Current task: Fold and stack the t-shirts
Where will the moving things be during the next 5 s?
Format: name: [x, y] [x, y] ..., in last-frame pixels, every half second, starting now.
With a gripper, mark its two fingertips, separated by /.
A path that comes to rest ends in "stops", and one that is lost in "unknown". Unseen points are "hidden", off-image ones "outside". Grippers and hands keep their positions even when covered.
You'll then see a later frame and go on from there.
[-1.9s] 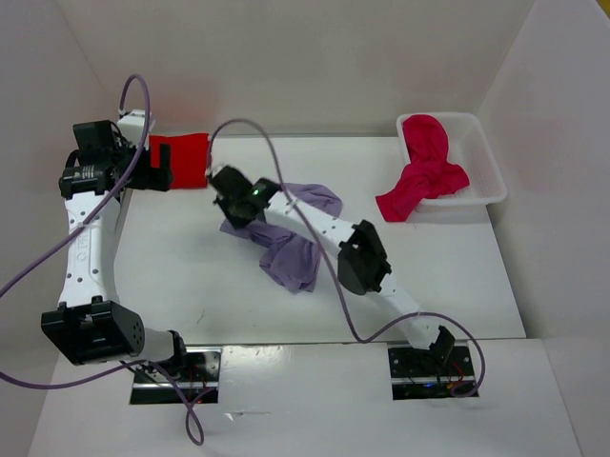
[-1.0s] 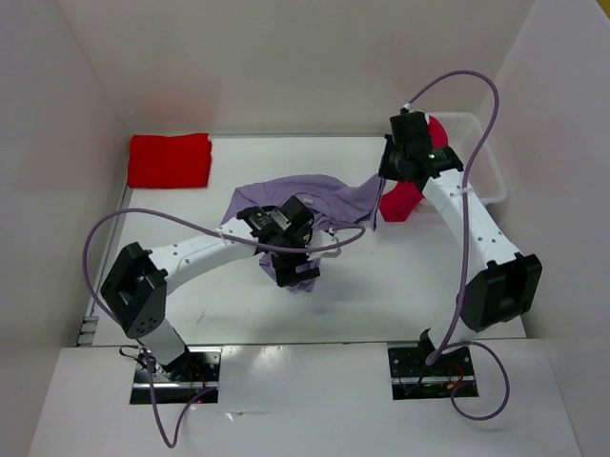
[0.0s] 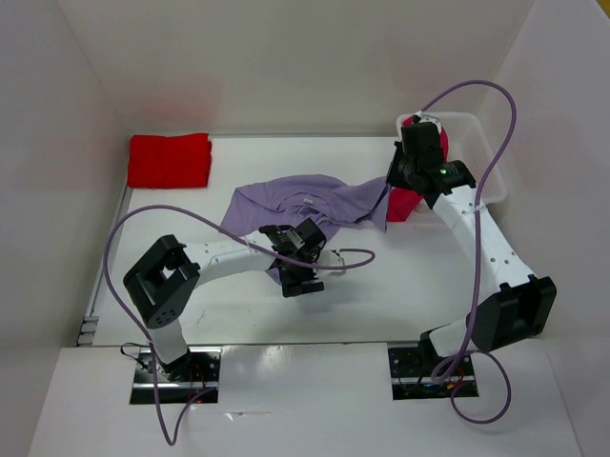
purple t-shirt: [300, 217] [305, 206] [310, 196] [296, 191] [293, 206] [291, 217] [291, 217] [291, 217] [277, 129] [293, 200] [303, 163]
left gripper: [287, 295]/[323, 287] [272, 249]/[294, 243] [258, 203]/[265, 199] [212, 203]/[225, 198] [228, 265]/[254, 260] [238, 305]/[271, 300] [238, 294]/[257, 291] [238, 283]/[244, 282] [135, 116]/[139, 111] [168, 232]/[172, 228] [126, 176]/[130, 171]
right gripper: [387, 181]/[391, 184] [395, 161]/[399, 164] [403, 141]/[407, 145] [401, 140]/[405, 144] [391, 171]/[395, 175] [384, 192]/[388, 196] [385, 192]/[388, 196] [385, 192]/[389, 196] [452, 68]/[453, 77] [386, 243]/[391, 247] [464, 173]/[465, 181]

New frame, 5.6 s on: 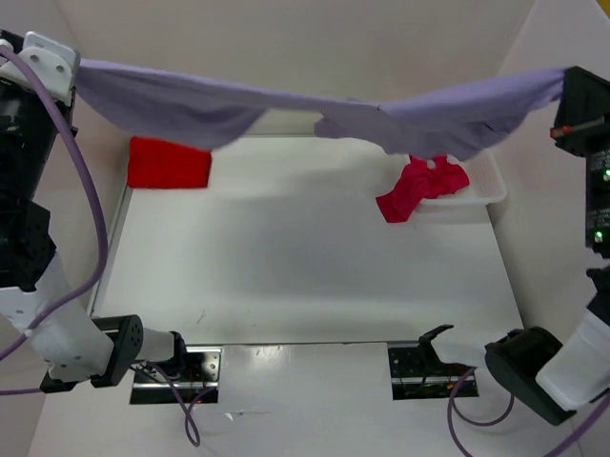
purple t-shirt: [315, 112] [286, 202] [284, 231] [281, 228] [280, 227] [281, 236] [281, 240] [281, 241] [281, 241] [281, 241] [289, 236]
left gripper: [72, 97]/[75, 91] [91, 150]/[94, 145] [142, 167]/[147, 163] [168, 162]/[173, 160] [171, 176]/[176, 174] [168, 203]/[173, 201] [167, 209]/[172, 207] [164, 209]/[173, 201] [154, 192]/[173, 165] [173, 202]/[187, 175] [173, 202]/[187, 173]
right gripper: [564, 74]/[562, 88] [505, 94]/[503, 104] [402, 120]/[405, 126] [355, 127]/[362, 131] [357, 153]/[364, 156] [369, 184]/[374, 187] [375, 194]/[380, 197] [372, 203]/[382, 207] [363, 171]/[388, 178] [350, 169]/[376, 175] [374, 170]/[381, 172]

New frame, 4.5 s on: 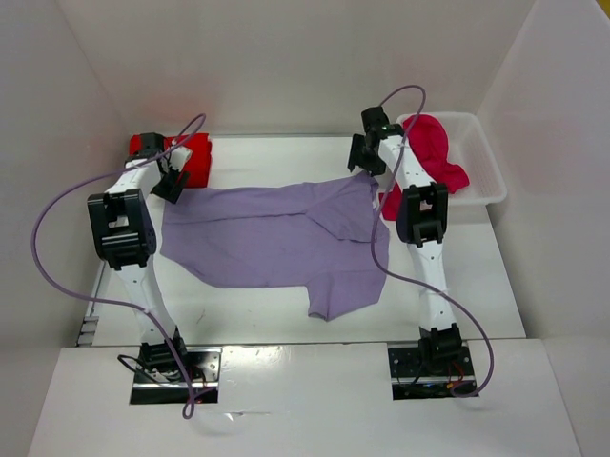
purple t-shirt: [281, 241] [289, 236] [293, 236] [293, 236] [293, 236] [293, 236] [293, 236] [291, 235] [288, 230] stops
left gripper: [173, 202]/[187, 175] [174, 202]/[187, 174] [156, 198]/[174, 164] [192, 272]/[215, 245] [199, 274]/[226, 253] [199, 272]/[224, 253] [198, 266]/[206, 260] [193, 255]/[199, 251] [196, 238]/[202, 235] [195, 258]/[212, 244] [194, 273]/[220, 252]
right gripper: [350, 169]/[376, 175] [374, 170]/[381, 172] [350, 145]/[383, 151] [340, 176]/[374, 177] [357, 243]/[393, 254] [354, 260]/[392, 281] [355, 269]/[391, 292] [367, 280]/[378, 286] [352, 238]/[359, 240] [349, 240]/[371, 246] [348, 248]/[380, 259]

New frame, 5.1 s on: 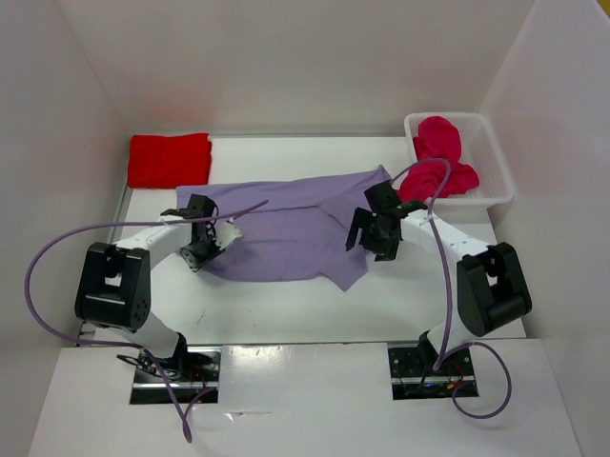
left gripper: [194, 271]/[220, 251] [190, 264]/[204, 254] [183, 259]/[193, 241] [179, 255]/[190, 219] [181, 242]/[194, 207] [179, 237]/[195, 202] [179, 240]/[195, 215] [180, 247]/[194, 234] [181, 254]/[193, 253] [177, 261]/[187, 258] [172, 267]/[180, 263]
right gripper: [347, 249]/[379, 260] [346, 249]/[379, 261] [346, 251]/[378, 262] [346, 254]/[378, 265] [346, 254]/[379, 265] [347, 254]/[379, 265] [348, 254]/[380, 265] [349, 254]/[381, 266] [350, 254]/[382, 267] [351, 259]/[374, 268] [352, 263]/[366, 269]

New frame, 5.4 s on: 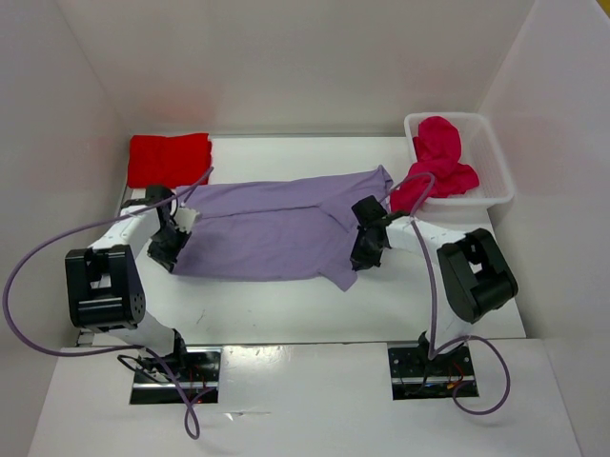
left gripper: [169, 272]/[174, 268] [169, 271]/[175, 266] [170, 270]/[176, 265] [170, 268]/[176, 264] [169, 267]/[175, 263] [163, 248]/[169, 245] [160, 276]/[166, 271] [162, 269]/[168, 264] [164, 258]/[170, 253] [162, 245]/[169, 242] [157, 233]/[167, 233]
right gripper: [353, 267]/[359, 269] [351, 281]/[367, 288] [349, 296]/[374, 307] [351, 306]/[380, 319] [363, 297]/[375, 304] [369, 266]/[375, 270] [379, 269]/[385, 273] [375, 247]/[380, 250] [373, 223]/[379, 225] [371, 205]/[379, 208] [365, 192]/[378, 198]

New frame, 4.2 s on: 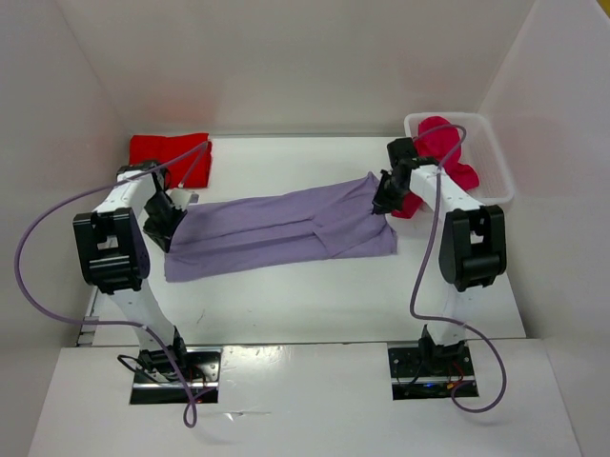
purple t-shirt: [284, 231] [283, 231] [282, 231] [282, 231] [283, 233] [287, 239] [287, 239] [287, 239] [286, 238] [276, 235] [259, 229]
left gripper: [165, 252]/[171, 248] [160, 240]/[168, 238] [154, 244]/[167, 245] [153, 267]/[169, 269] [157, 272]/[169, 270] [151, 271]/[160, 260] [141, 253]/[159, 249] [176, 218]/[188, 185] [181, 214]/[188, 201] [173, 229]/[179, 227] [164, 253]/[170, 251]
right gripper: [374, 211]/[379, 213] [368, 199]/[379, 203] [367, 199]/[385, 207] [373, 223]/[394, 232] [381, 247]/[390, 252] [387, 263]/[395, 269] [391, 255]/[410, 281] [388, 258]/[409, 281] [386, 260]/[406, 279] [373, 233]/[388, 246] [353, 189]/[362, 195]

